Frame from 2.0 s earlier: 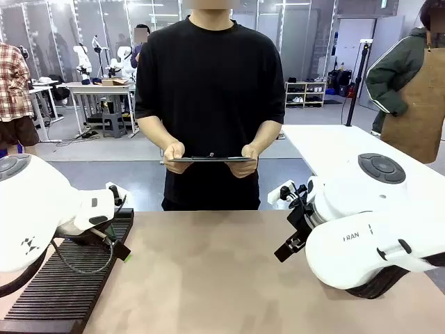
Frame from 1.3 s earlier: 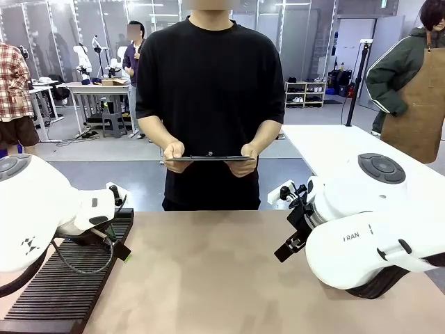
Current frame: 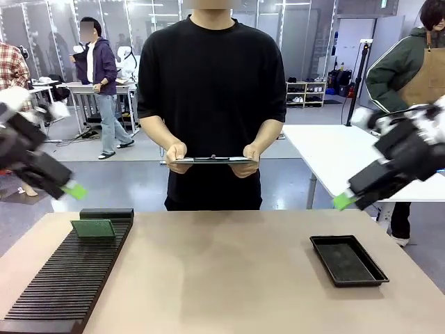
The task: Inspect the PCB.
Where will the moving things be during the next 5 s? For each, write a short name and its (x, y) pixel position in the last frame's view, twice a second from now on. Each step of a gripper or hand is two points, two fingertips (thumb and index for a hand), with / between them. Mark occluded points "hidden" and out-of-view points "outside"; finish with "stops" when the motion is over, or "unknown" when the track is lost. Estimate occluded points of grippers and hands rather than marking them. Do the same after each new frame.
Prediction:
clipboard with white paper: (213, 161) (218, 161) (225, 160) (224, 158) (225, 157) (223, 157) (221, 157) (221, 156) (223, 155) (227, 155) (228, 157)
pink pen: (213, 157) (218, 157) (225, 156) (223, 154) (224, 153) (222, 153) (221, 152) (220, 152) (223, 151) (227, 151) (227, 153)
hand on the left: (179, 158)/(193, 164) (183, 159)/(195, 165) (187, 158)/(200, 164) (186, 157)/(200, 163) (189, 154)/(203, 160) (189, 154)/(202, 161) (188, 154)/(201, 161) (187, 154)/(200, 160) (189, 153)/(202, 159) (191, 153)/(203, 158) (193, 154)/(202, 160)
hand on the right: (249, 158)/(230, 165) (252, 158)/(234, 166) (257, 156)/(237, 165) (251, 153)/(234, 163) (247, 154)/(233, 161) (246, 153)/(234, 161) (245, 152)/(234, 161) (244, 152)/(234, 161) (245, 152)/(235, 160) (241, 151)/(229, 159) (241, 152)/(228, 161)
robot's left gripper: (86, 199)/(67, 197) outside outside outside outside outside outside (7, 208)/outside (16, 222)/(17, 189) (21, 225)/(26, 191) (35, 240)/(53, 211)
robot's right gripper: (355, 208)/(334, 207) (425, 206)/(421, 189) outside outside stops

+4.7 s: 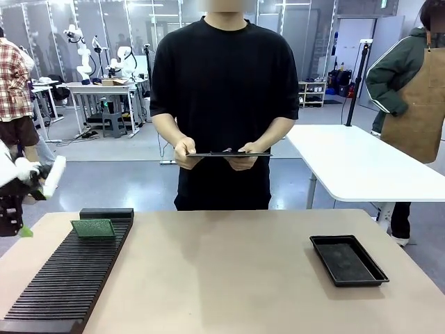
green circuit board: (93, 228) (93, 228) (93, 228) (93, 228) (93, 228) (93, 228) (93, 228) (91, 220) (90, 206) (101, 198) (120, 196)
clipboard with white paper: (229, 154) (227, 158) (225, 161) (223, 162) (221, 162) (222, 163) stops
pink pen: (228, 150) (227, 155) (225, 158) (222, 160) (221, 161) (222, 161) (225, 161) stops
hand on the left: (192, 153)/(204, 157) (193, 155)/(201, 161) (194, 157)/(198, 165) (193, 158)/(195, 167) (192, 159)/(193, 169) (192, 159)/(194, 169) (195, 159)/(196, 169) stops
hand on the right: (240, 150)/(226, 159) (242, 153)/(230, 163) (244, 156)/(233, 167) (242, 157)/(233, 170) (241, 158)/(233, 171) (242, 158)/(234, 171) (244, 157)/(235, 171) (244, 157)/(235, 170) (244, 156)/(235, 170) (245, 156)/(237, 170) (247, 156)/(240, 171)
robot's left gripper: (28, 234)/(43, 201) (41, 239)/(59, 211) (59, 241)/(75, 217) (69, 237)/(84, 215) (75, 239)/(85, 221) (77, 241)/(84, 229) (82, 234)/(83, 232) (82, 231)/(82, 230) (76, 215)/(76, 215) (94, 216)/(94, 216) (122, 204)/(122, 205)

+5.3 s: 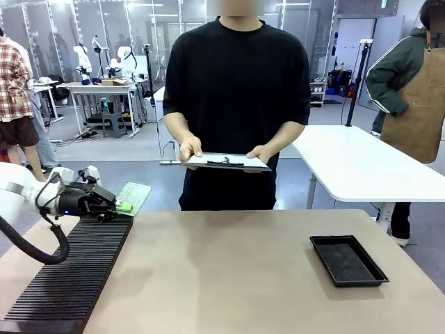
green circuit board: (131, 199) (139, 199) (139, 200) (138, 201) (138, 201) (138, 201) (138, 201) (138, 201) (138, 201) (144, 190) (160, 170)
clipboard with white paper: (226, 162) (225, 161) (224, 160) (222, 159) (221, 165) (220, 171) (223, 170) (219, 173) (229, 174) (235, 175) (240, 174)
pink pen: (227, 159) (225, 159) (224, 159) (222, 158) (222, 165) (222, 173) (225, 169) (220, 173) (230, 175) (236, 176) (240, 175)
hand on the left: (199, 155)/(198, 166) (200, 154)/(199, 166) (197, 151)/(199, 165) (194, 148)/(198, 165) (166, 168)/(177, 176) (138, 189)/(155, 186) (139, 189)/(153, 188) (139, 189)/(154, 188) (139, 190)/(155, 187) (147, 178)/(149, 178) (163, 159)/(153, 162)
hand on the right: (248, 155)/(243, 170) (250, 154)/(246, 167) (249, 154)/(245, 167) (248, 154)/(245, 166) (244, 157)/(244, 168) (240, 161)/(243, 170) (238, 157)/(242, 167) (236, 159)/(241, 168) (248, 162)/(252, 171) (255, 163)/(259, 172) (260, 164)/(264, 172)
robot's left gripper: (133, 209)/(133, 210) (139, 209)/(139, 209) (139, 211)/(139, 211) (139, 211)/(139, 211) (139, 211)/(139, 211) (139, 211)/(139, 211) (139, 211)/(139, 211) (139, 211)/(139, 211) (139, 209)/(139, 212) (134, 194)/(137, 212) (132, 191)/(135, 211)

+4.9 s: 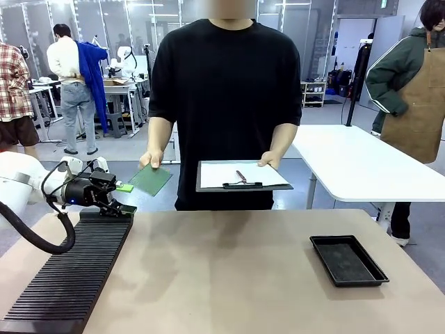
green circuit board: (150, 180) (198, 134) (228, 128) (240, 138) (239, 140) (242, 138) (240, 144) (242, 133) (256, 124) (270, 115) (274, 147)
clipboard with white paper: (240, 175) (239, 168) (235, 165) (232, 165) (233, 167) (234, 168) (239, 167) (248, 163) (252, 165) (256, 167) (246, 170)
pink pen: (241, 176) (240, 169) (235, 165) (232, 165) (233, 168) (234, 168) (239, 167) (249, 163) (254, 165) (259, 166) (249, 170)
hand on the left: (155, 167)/(144, 169) (193, 128)/(191, 133) (214, 124)/(221, 130) (222, 134)/(232, 139) (220, 134)/(230, 134) (228, 132)/(231, 136) (225, 135)/(229, 143) (220, 122)/(226, 134) (236, 122)/(245, 130) (251, 122)/(263, 127) (261, 147)/(264, 154)
hand on the right: (260, 164)/(264, 173) (260, 161)/(264, 170) (257, 159)/(262, 168) (254, 158)/(260, 167) (254, 159)/(261, 168) (255, 159)/(262, 168) (259, 157)/(265, 168) (267, 154)/(270, 164) (269, 156)/(272, 166) (271, 158)/(274, 167) (264, 160)/(267, 170)
robot's left gripper: (131, 190)/(135, 211) (130, 191)/(135, 213) (130, 191)/(135, 213) (130, 191)/(135, 213) (124, 183)/(128, 206) (66, 167)/(66, 197) outside outside outside outside outside

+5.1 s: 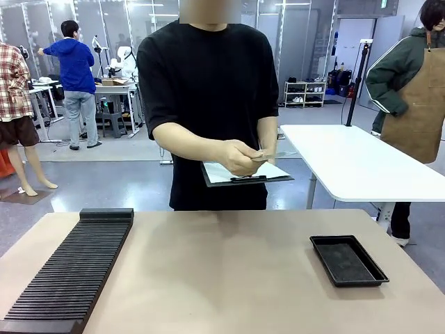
green circuit board: (274, 155) (270, 160) (270, 162) (270, 163) (273, 162) (277, 158) stops
clipboard with white paper: (243, 171) (241, 171) (247, 173) (253, 174) (260, 173) (261, 168) stops
pink pen: (246, 171) (243, 171) (248, 173) (253, 174) (259, 174) (260, 170) stops
hand on the left: (263, 154)/(263, 161) (257, 156)/(257, 165) (259, 157)/(258, 166) (262, 158)/(259, 168) (265, 157)/(261, 166) (268, 153)/(266, 162) (272, 152)/(269, 161) (273, 152)/(270, 162) (271, 153)/(269, 163) (270, 153)/(267, 163) (271, 149)/(265, 161)
hand on the right: (261, 161)/(265, 170) (256, 160)/(261, 170) (264, 161)/(268, 171) (272, 163)/(275, 172) (280, 162)/(283, 171) (281, 157)/(285, 166) (280, 154)/(284, 164) stops
robot's right gripper: outside outside outside outside (385, 178)/(393, 133) (333, 181)/(338, 135) (306, 183)/(309, 139) (286, 178)/(287, 146) (278, 171)/(279, 151) (276, 164)/(277, 160) (276, 165)/(277, 164)

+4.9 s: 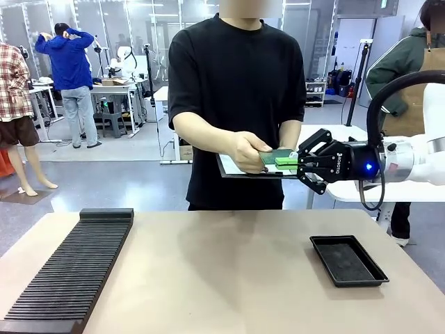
green circuit board: (280, 157) (280, 157) (280, 157) (279, 157) (279, 157) (279, 157) (279, 157) (279, 157) (302, 169) (336, 203) (349, 225)
clipboard with white paper: (260, 165) (259, 166) (256, 168) (252, 170) (248, 172) (252, 173) (245, 173) (229, 163) (231, 162) (230, 159) (214, 158)
pink pen: (261, 167) (261, 168) (258, 170) (256, 172) (252, 172) (253, 174) (244, 173) (216, 156) (224, 135) (236, 135) (201, 134)
hand on the left: (271, 149)/(265, 161) (271, 150)/(265, 161) (269, 144)/(264, 161) (267, 138)/(263, 160) (244, 134)/(249, 172) (235, 143)/(244, 172) (244, 163)/(241, 175) (218, 154)/(210, 159) (231, 136)/(226, 140) (241, 140)/(238, 145) (206, 138)/(203, 141)
hand on the right: (279, 153)/(282, 164) (277, 154)/(280, 164) (272, 155)/(275, 166) (267, 157)/(270, 167) (261, 159)/(265, 169) (262, 161)/(266, 171) (268, 161)/(266, 172) (266, 152)/(253, 163) (260, 154)/(256, 167) (257, 152)/(252, 163) (241, 151)/(236, 162)
robot's right gripper: (276, 164)/(276, 163) (277, 165)/(277, 164) (277, 165)/(277, 164) (277, 165)/(277, 164) (277, 165)/(277, 163) (277, 165)/(277, 163) (277, 165)/(277, 163) (277, 165)/(277, 163) (299, 179)/(299, 177) (343, 224)/(342, 223) (350, 244)/(349, 244)

